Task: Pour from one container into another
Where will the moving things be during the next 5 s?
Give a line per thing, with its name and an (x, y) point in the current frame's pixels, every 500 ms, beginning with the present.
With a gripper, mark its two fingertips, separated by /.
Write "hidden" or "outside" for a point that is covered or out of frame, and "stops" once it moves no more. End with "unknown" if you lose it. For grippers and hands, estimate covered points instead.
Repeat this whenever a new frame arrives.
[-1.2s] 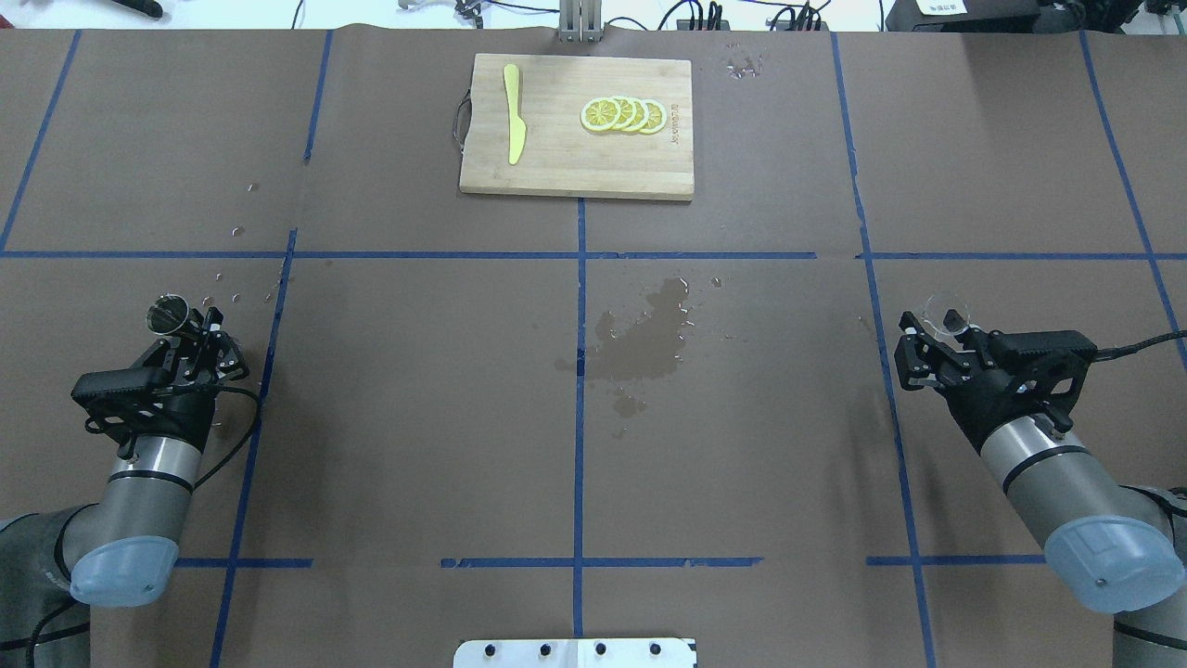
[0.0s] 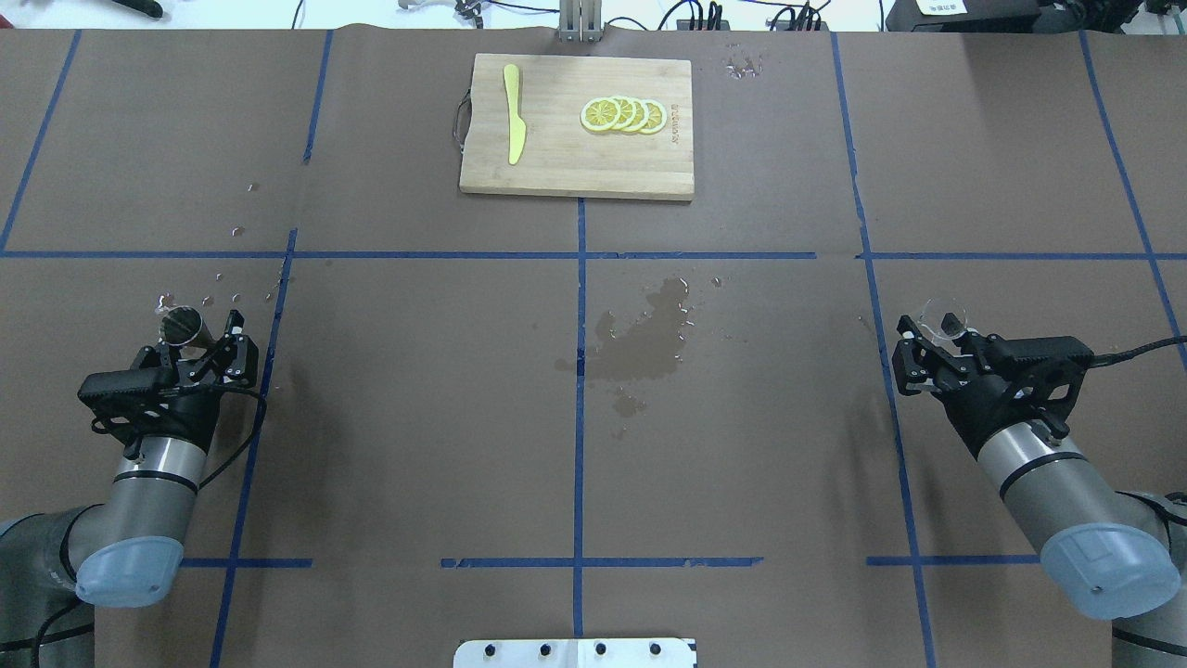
small clear glass: (937, 325) (932, 333) (927, 341) (922, 349) (923, 364) (922, 377) (918, 385) (920, 390) (924, 394) stops
robot's left gripper: (190, 316)/(234, 311) (186, 327)/(255, 321) (194, 338)/(263, 334) (166, 349)/(237, 347) (169, 359)/(241, 360) (156, 373)/(229, 376) (150, 385)/(223, 390) (139, 396)/(213, 404) (135, 402)/(209, 411) stops
robot's right gripper: (906, 315)/(946, 313) (906, 316)/(946, 314) (903, 321)/(943, 318) (897, 337)/(937, 334) (896, 354)/(935, 350) (897, 364)/(935, 359) (892, 372)/(931, 367) (891, 377)/(931, 371) (878, 387)/(949, 377) stops

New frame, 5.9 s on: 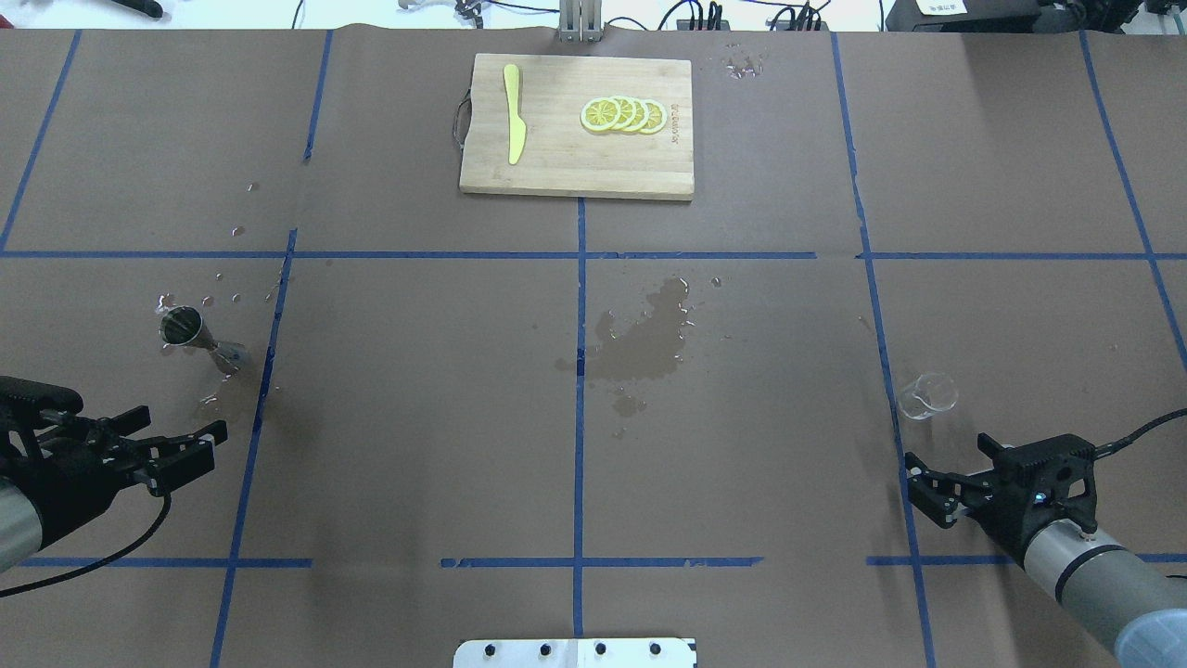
robot's left gripper: (151, 413)/(223, 427) (130, 408)/(204, 427) (70, 353)/(146, 381) outside/(55, 314) outside outside outside outside outside stops
robot's right gripper: (910, 452)/(979, 434) (940, 508)/(1009, 486) (972, 512)/(1046, 494) (1009, 430)/(1088, 416) (1063, 357)/(1146, 333) (1148, 275)/outside outside outside outside outside outside

